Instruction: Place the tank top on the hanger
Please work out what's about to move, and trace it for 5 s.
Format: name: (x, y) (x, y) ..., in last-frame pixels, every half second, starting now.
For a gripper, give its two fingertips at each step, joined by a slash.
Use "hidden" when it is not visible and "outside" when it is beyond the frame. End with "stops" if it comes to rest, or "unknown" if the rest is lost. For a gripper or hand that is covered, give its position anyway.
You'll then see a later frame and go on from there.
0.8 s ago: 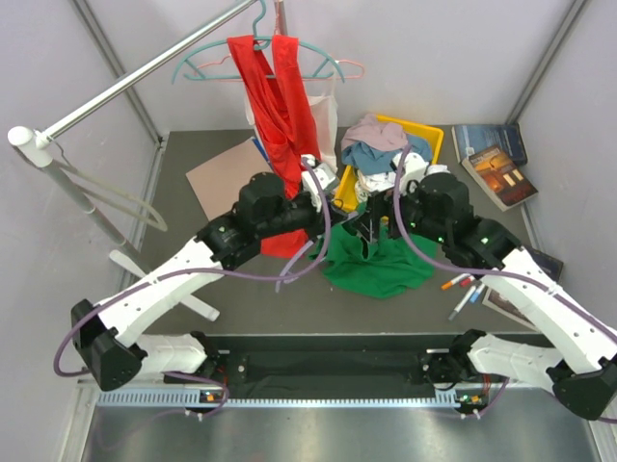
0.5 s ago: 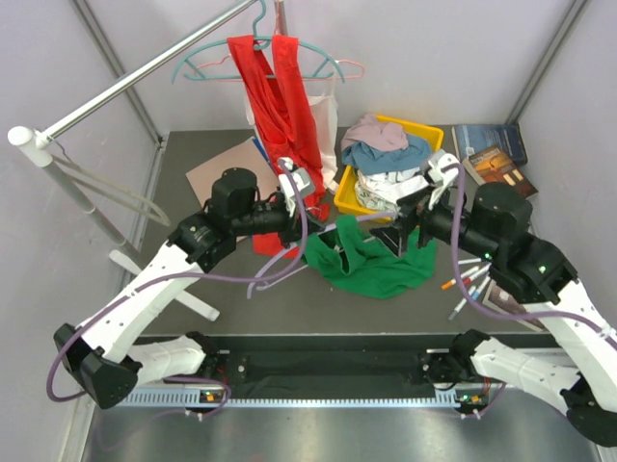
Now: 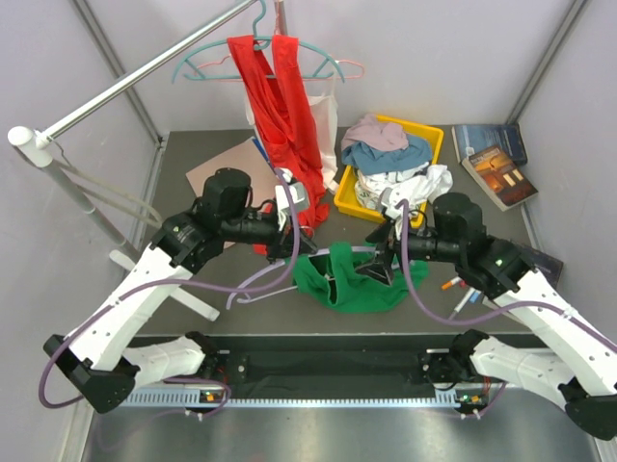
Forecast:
green tank top: (358, 281) (352, 286) (350, 258) (316, 211) (258, 160) (256, 146) (263, 141) (262, 144) (261, 145) (260, 149) (259, 150)
lavender plastic hanger: (316, 267) (316, 264) (319, 218) (279, 155) (230, 95) (226, 71) (236, 63) (232, 68) (232, 69) (235, 73) (238, 76)
robot's left gripper: (317, 249)/(317, 249) (310, 229)/(318, 262) (294, 203)/(313, 238) (293, 237)/(310, 268) (294, 243)/(311, 272) (295, 244)/(312, 273) (296, 246)/(313, 273) (297, 246)/(314, 274) (297, 246)/(314, 274) (296, 245)/(314, 273) (290, 241)/(310, 268)
robot's right gripper: (355, 268)/(365, 241) (358, 262)/(358, 260) (372, 228)/(373, 226) (341, 172)/(342, 171) (278, 111)/(279, 110) (270, 90)/(271, 88) (280, 85)/(281, 84) (277, 88)/(278, 87) (275, 89)/(279, 85) (274, 87)/(278, 83) (275, 95)/(296, 74)

